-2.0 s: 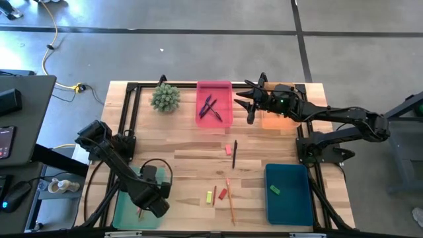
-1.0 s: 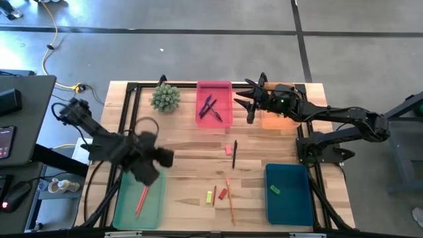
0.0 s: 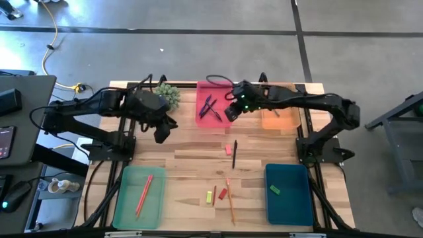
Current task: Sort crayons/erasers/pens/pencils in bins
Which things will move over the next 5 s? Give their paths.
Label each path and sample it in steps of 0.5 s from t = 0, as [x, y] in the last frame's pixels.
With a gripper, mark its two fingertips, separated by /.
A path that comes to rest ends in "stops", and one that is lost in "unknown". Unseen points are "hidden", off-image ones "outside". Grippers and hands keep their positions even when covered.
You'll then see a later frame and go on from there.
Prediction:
robot's left gripper: [177, 123]/[177, 126] [183, 127]/[184, 128] [188, 129]/[188, 130] [183, 128]/[183, 128] [182, 127]/[182, 128] [182, 128]/[182, 128] [183, 125]/[183, 126] [183, 123]/[183, 124] [180, 113]/[182, 118] [176, 103]/[179, 108] [170, 94]/[174, 97]
robot's right gripper: [228, 109]/[231, 106] [226, 128]/[230, 127] [229, 141]/[234, 140] [233, 154]/[238, 153] [232, 159]/[237, 158] [235, 159]/[237, 159] [237, 159]/[238, 159] [230, 154]/[230, 154] [213, 132]/[213, 132] [213, 104]/[213, 104] [215, 107]/[215, 107]

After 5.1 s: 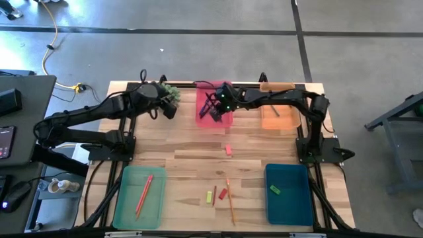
robot's left gripper: [170, 93]/[174, 97] [175, 101]/[178, 105] [173, 114]/[176, 118] [172, 125]/[174, 129] [173, 133]/[175, 138] [170, 142]/[173, 145] [169, 145]/[171, 149] [170, 143]/[172, 148] [170, 142]/[172, 147] [171, 140]/[173, 144] [171, 139]/[173, 143]
robot's right gripper: [215, 108]/[215, 108] [217, 112]/[218, 111] [215, 115]/[219, 112] [210, 128]/[214, 126] [221, 147]/[226, 145] [227, 147]/[233, 145] [225, 145]/[233, 143] [223, 151]/[231, 149] [227, 151]/[233, 150] [232, 152]/[235, 151] [230, 153]/[233, 152]

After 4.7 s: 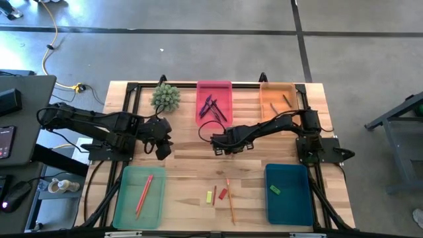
robot's left gripper: [171, 139]/[173, 144] [171, 139]/[173, 143] [177, 138]/[178, 143] [184, 137]/[185, 142] [187, 132]/[189, 137] [198, 145]/[200, 150] [200, 159]/[204, 163] [192, 173]/[197, 176] [191, 178]/[196, 181] [198, 178]/[203, 180] [215, 176]/[219, 179]
robot's right gripper: [231, 152]/[234, 151] [230, 156]/[233, 155] [235, 153]/[238, 152] [262, 146]/[265, 144] [276, 156]/[279, 153] [283, 175]/[286, 172] [284, 190]/[286, 187] [285, 189]/[287, 187] [281, 188]/[287, 183] stops

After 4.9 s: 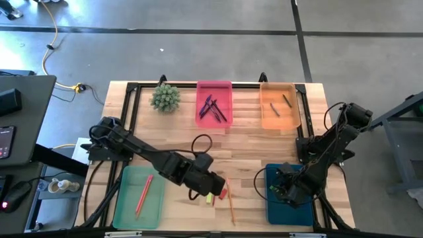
robot's left gripper: [213, 175]/[218, 178] [214, 184]/[219, 187] [209, 192]/[214, 195] [207, 192]/[212, 195] [206, 195]/[211, 198] [205, 196]/[209, 199] [202, 195]/[206, 198] [200, 200]/[203, 203] [199, 198]/[202, 201] [201, 197]/[204, 200] [200, 194]/[202, 197]

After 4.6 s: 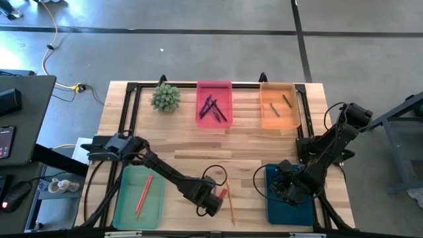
robot's left gripper: [201, 197]/[204, 199] [200, 194]/[202, 196] [203, 196]/[204, 198] [205, 195]/[206, 198] [208, 193]/[209, 194] [212, 192]/[212, 192] [209, 196]/[210, 200] [215, 194]/[214, 201] [217, 192]/[217, 199] [216, 191]/[214, 201] [213, 189]/[211, 200]
robot's right gripper: [277, 184]/[284, 179] [278, 183]/[284, 179] [278, 184]/[284, 179] [275, 179]/[280, 174] [272, 183]/[277, 177] [266, 185]/[269, 180] stops

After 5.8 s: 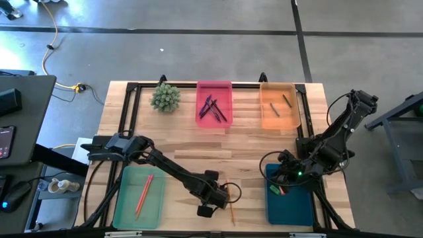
robot's left gripper: [212, 193]/[212, 195] [212, 193]/[212, 195] [222, 191]/[221, 194] [236, 182]/[236, 185] [244, 178]/[244, 180] [247, 174]/[247, 177] [247, 174]/[247, 177] [247, 174]/[247, 180] [238, 171]/[239, 180] [212, 161]/[213, 169] [201, 154]/[202, 160]
robot's right gripper: [268, 181]/[271, 176] [268, 186]/[270, 181] [261, 191]/[264, 186] [255, 185]/[258, 181] [248, 179]/[252, 176] [247, 178]/[250, 175] [248, 177]/[249, 176] [250, 176]/[250, 176] [259, 174]/[259, 174] [280, 177]/[280, 177] [283, 178]/[283, 178]

